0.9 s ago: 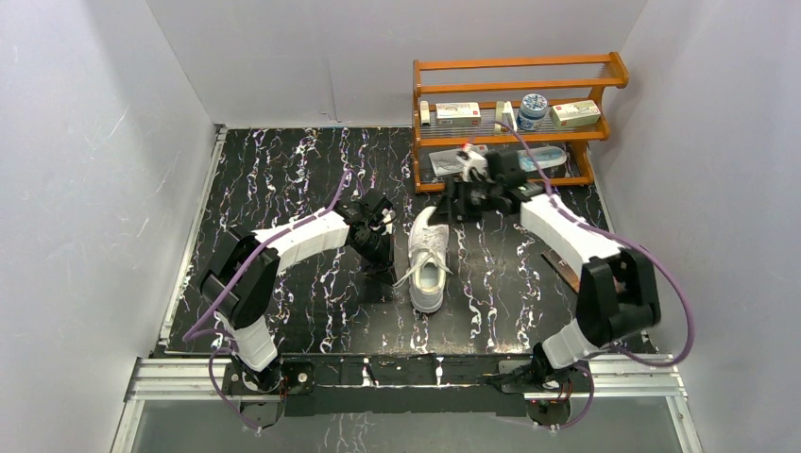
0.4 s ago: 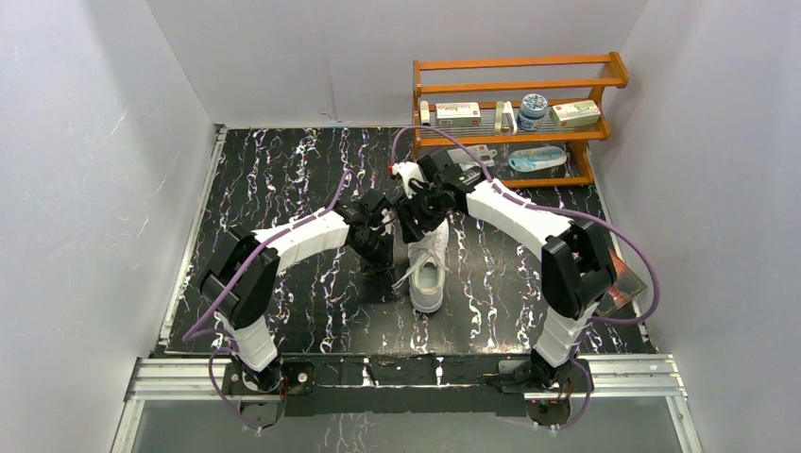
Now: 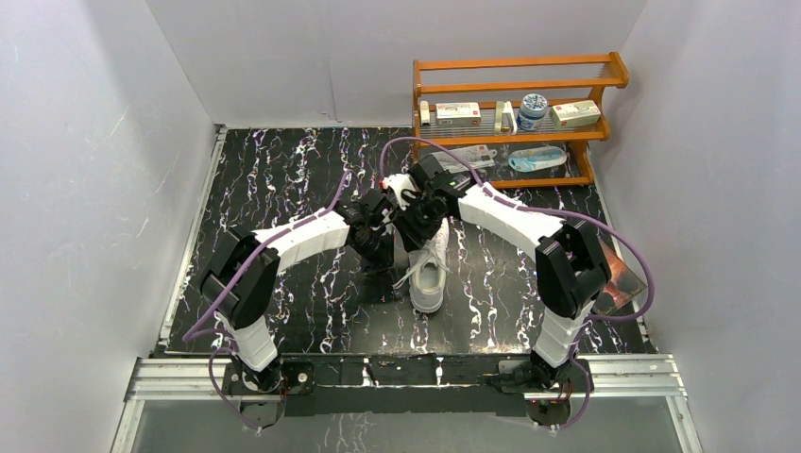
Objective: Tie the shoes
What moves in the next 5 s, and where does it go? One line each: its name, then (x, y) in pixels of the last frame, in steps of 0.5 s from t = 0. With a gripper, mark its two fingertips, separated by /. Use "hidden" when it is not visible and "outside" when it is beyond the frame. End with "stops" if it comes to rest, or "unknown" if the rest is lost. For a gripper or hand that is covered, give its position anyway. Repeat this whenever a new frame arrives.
robot's right gripper: (407, 249)/(415, 239) (415, 233)/(415, 233) (427, 232)/(430, 231) (432, 240)/(445, 234) (431, 262)/(439, 259) (432, 264)/(436, 263) (448, 277)/(448, 277) (452, 299)/(459, 297) (412, 242)/(433, 232) (412, 241)/(429, 232) (418, 244)/(428, 238)

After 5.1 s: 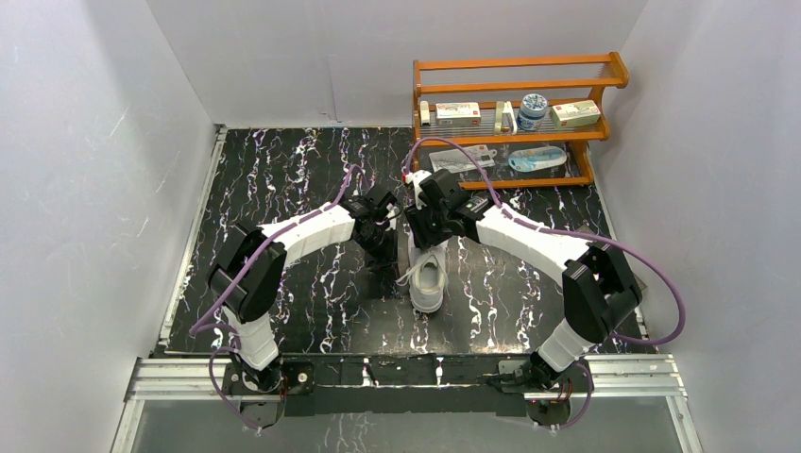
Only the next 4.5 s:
robot's left gripper: (398, 281)/(399, 281) (398, 281)/(399, 281) (400, 281)/(402, 281) (401, 281)/(402, 281) (395, 286)/(396, 286) (394, 289)/(395, 288) (395, 289)/(396, 289) (356, 261)/(385, 257) (286, 139)/(326, 136) unknown
robot's right gripper: (416, 244)/(428, 237) (419, 238)/(423, 236) (423, 232)/(426, 231) (426, 229)/(426, 229) (460, 239)/(460, 239) (464, 246)/(464, 246) (463, 247)/(463, 247) (466, 217)/(500, 216) (520, 176)/(563, 176) unknown

